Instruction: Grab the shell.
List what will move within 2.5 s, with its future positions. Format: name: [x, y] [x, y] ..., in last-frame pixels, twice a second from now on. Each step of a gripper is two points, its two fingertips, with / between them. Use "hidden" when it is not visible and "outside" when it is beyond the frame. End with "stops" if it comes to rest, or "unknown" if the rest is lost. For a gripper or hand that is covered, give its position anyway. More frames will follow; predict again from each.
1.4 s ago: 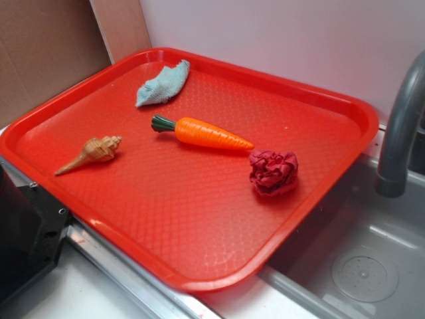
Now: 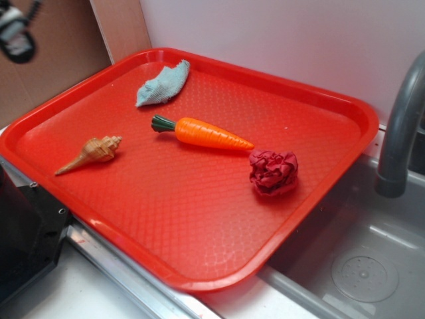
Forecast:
tan spiral seashell: [94, 153] [94, 153] [94, 153] [91, 153] [84, 153] [87, 134]
robot's right gripper: [30, 43]/[48, 63] [95, 88]/[117, 110] [87, 115]/[108, 141] [104, 138]/[124, 166] [92, 145]/[104, 165] [109, 110]/[125, 124]

